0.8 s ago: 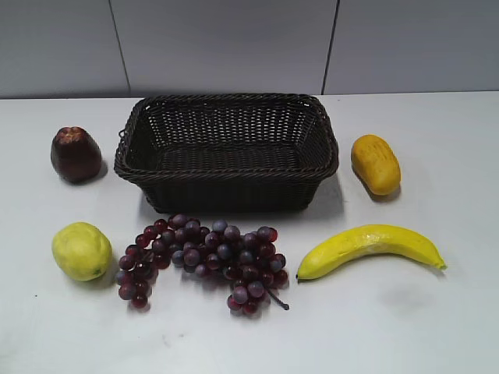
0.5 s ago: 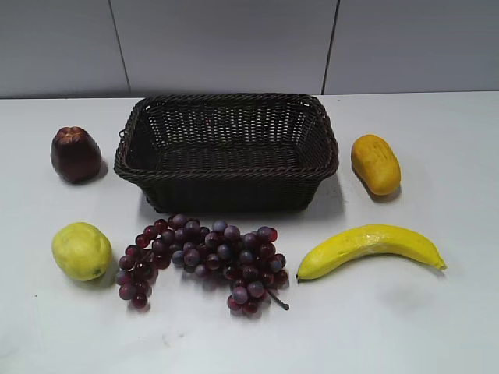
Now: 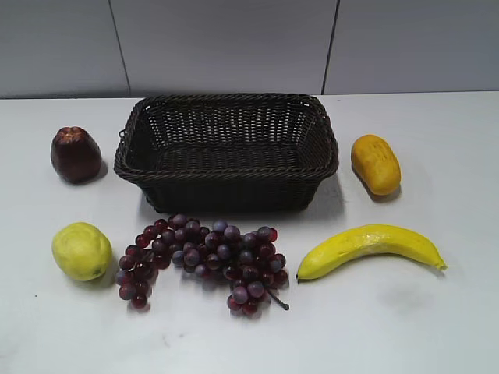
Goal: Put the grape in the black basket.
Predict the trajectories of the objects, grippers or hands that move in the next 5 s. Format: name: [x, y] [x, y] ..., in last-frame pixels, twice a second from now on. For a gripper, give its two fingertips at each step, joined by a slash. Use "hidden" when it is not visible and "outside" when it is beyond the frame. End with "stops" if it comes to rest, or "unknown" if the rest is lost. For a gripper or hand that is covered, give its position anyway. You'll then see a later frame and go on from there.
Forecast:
bunch of purple grapes: [205, 259] [205, 259] [205, 259] [205, 259] [205, 258] [205, 249] [219, 168] [232, 43] [211, 77] [209, 151] [214, 154]
robot's left gripper: outside outside [33, 158]/[77, 174] [187, 210]/[218, 251] [224, 232]/[247, 273] [228, 252]/[238, 274] [240, 147]/[251, 165] outside [211, 80]/[222, 91] [202, 128]/[229, 152] [177, 52]/[212, 75]

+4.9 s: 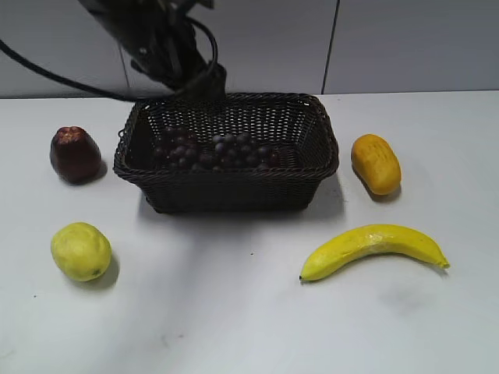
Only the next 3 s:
robot's left gripper: [191, 87]/[224, 109] [46, 53]/[87, 68] outside/[5, 40] outside outside stops

